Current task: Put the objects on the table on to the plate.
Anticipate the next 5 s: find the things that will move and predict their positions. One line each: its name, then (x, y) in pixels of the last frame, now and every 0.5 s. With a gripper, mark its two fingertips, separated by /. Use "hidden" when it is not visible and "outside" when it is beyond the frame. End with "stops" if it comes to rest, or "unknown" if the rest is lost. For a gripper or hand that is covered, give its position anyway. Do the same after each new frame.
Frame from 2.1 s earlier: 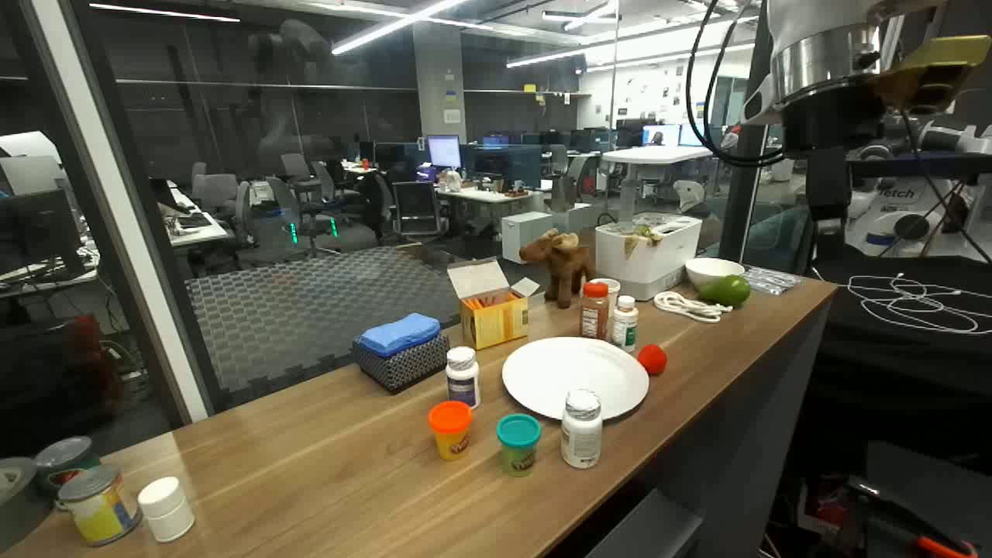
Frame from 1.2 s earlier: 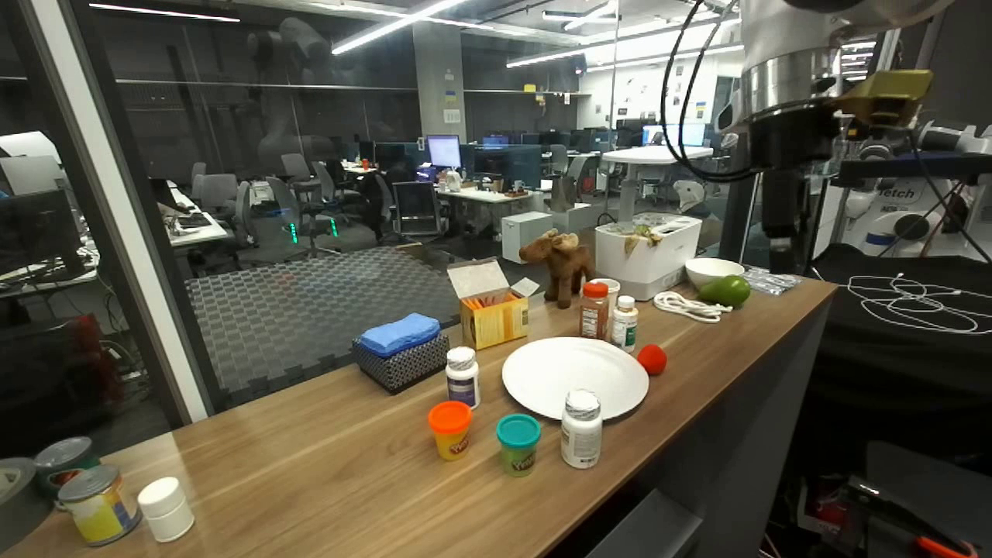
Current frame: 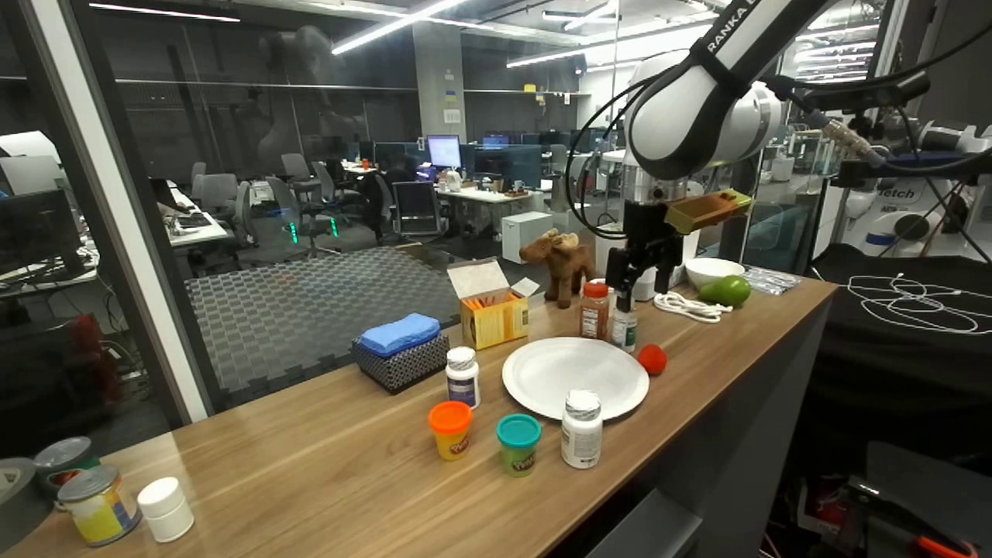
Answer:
white bottle with green label: (625, 322) (628, 322) (630, 322) (638, 318) (625, 302) (587, 324) (557, 349) (539, 346) (530, 344) stops
gripper: (660, 293)/(626, 310) (650, 298)/(614, 313) (643, 299)/(621, 307) (643, 301)/(631, 305) (639, 269)/(627, 274) (586, 298)/(575, 304) (547, 328)/(536, 336) (533, 320)/(522, 328) (539, 311)/(518, 324) (565, 272)/(536, 291) (592, 280)/(573, 301)

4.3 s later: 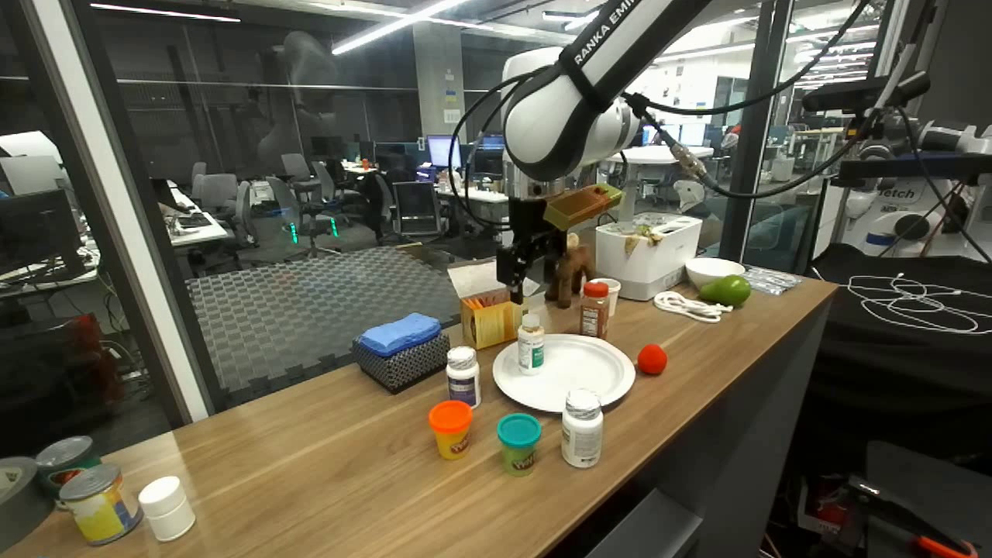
spice jar with red lid: (594, 312) (594, 312) (594, 312) (594, 312) (595, 312) (591, 314) (579, 320) (567, 326) (558, 329) stops
gripper: (549, 285)/(519, 303) (585, 277)/(562, 297) (596, 275)/(578, 296) (605, 276)/(589, 295) (605, 287)/(596, 298) (602, 266)/(591, 276) (590, 253)/(578, 263) (574, 292)/(562, 304) (565, 307)/(552, 319) (559, 303)/(545, 315) (565, 293)/(541, 313)

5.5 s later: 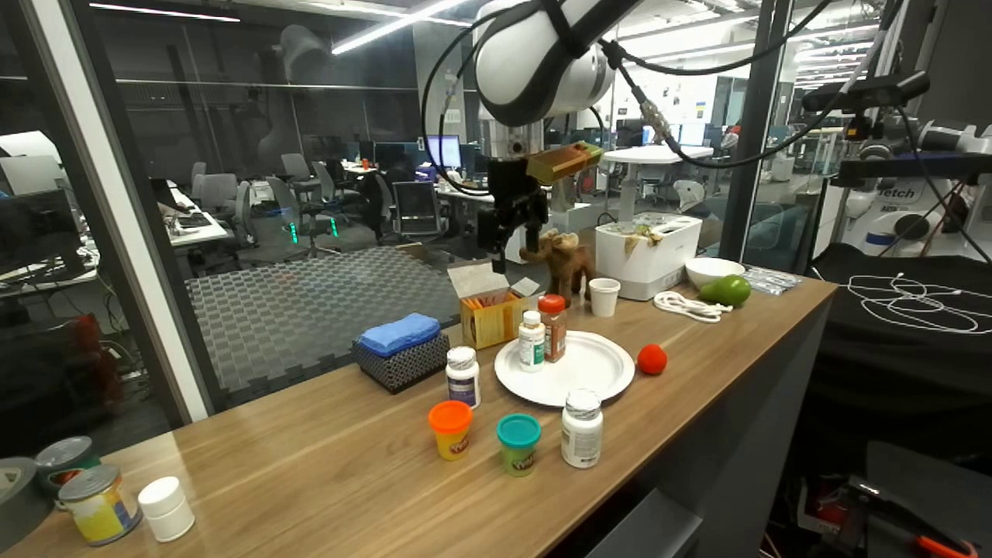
white bottle with purple label: (462, 378) (462, 378) (462, 378) (465, 370) (473, 347) (486, 319) (521, 273) (559, 267) (576, 286) (583, 315) (587, 336)
gripper: (531, 253)/(501, 272) (490, 294)/(456, 316) (486, 340)/(455, 368) (474, 356)/(446, 382) (470, 348)/(456, 362) (494, 301)/(480, 313) (531, 255)/(516, 264) (568, 232)/(553, 240) (599, 279)/(584, 289) (602, 310)/(584, 318) (598, 319)/(579, 325)

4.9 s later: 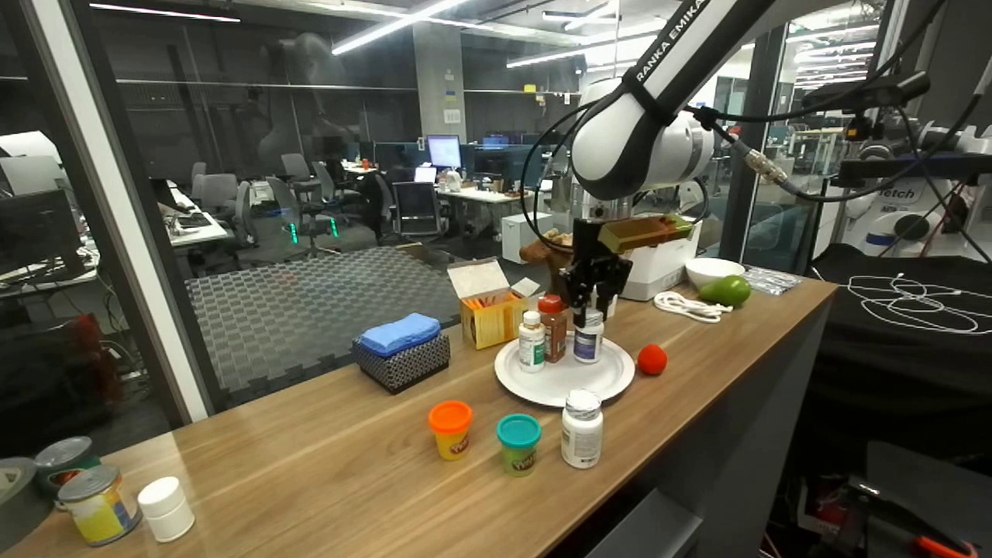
play-doh tub with orange lid: (451, 429) (451, 429) (451, 429) (451, 429) (451, 429) (451, 429) (451, 429) (452, 429) (452, 428) (463, 407) (484, 361)
gripper: (600, 320)/(582, 326) (600, 315)/(574, 323) (591, 253)/(549, 265) (528, 248)/(486, 261) (496, 338)/(463, 363) (479, 384)/(456, 425) (474, 401)/(458, 451) (464, 398)/(449, 448) (460, 392)/(444, 438) (460, 401)/(450, 428) (480, 348)/(468, 368)

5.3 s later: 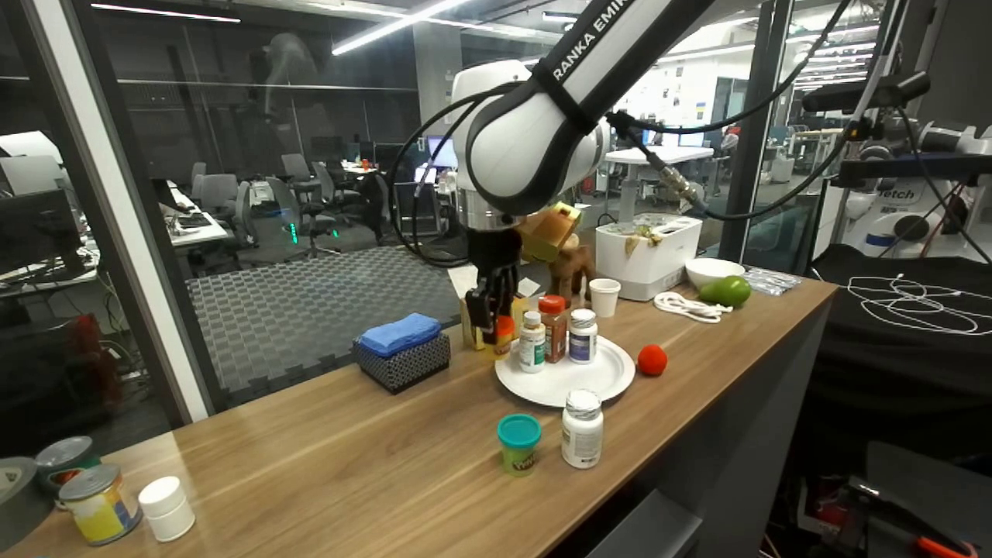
play-doh tub with orange lid: (496, 336) (513, 343) (519, 357) (519, 363) (524, 367) (530, 368) stops
gripper: (504, 325)/(492, 342) (527, 329)/(516, 347) (524, 342)/(515, 361) (524, 355)/(520, 376) (525, 346)/(522, 367) (530, 348)/(529, 373) (531, 333)/(529, 369) (525, 310)/(521, 343) (555, 300)/(539, 329) (545, 342)/(513, 377) (540, 393)/(504, 437)

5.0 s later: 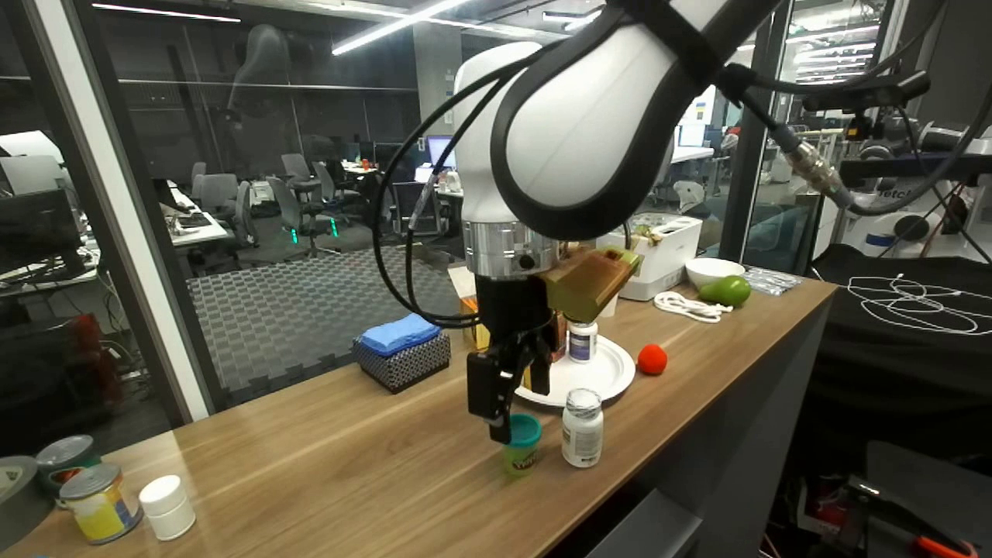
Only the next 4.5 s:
play-doh tub with teal lid: (519, 443) (519, 443) (519, 443) (522, 440) (523, 413) (539, 352) (563, 336) stops
gripper: (540, 393)/(504, 437) (534, 415)/(501, 465) (530, 397)/(498, 443) (531, 418)/(510, 451) (523, 401)/(505, 426) (551, 326)/(533, 343) (570, 322)/(552, 339) (572, 320)/(554, 336) (576, 320)/(557, 335) (577, 328)/(557, 343)

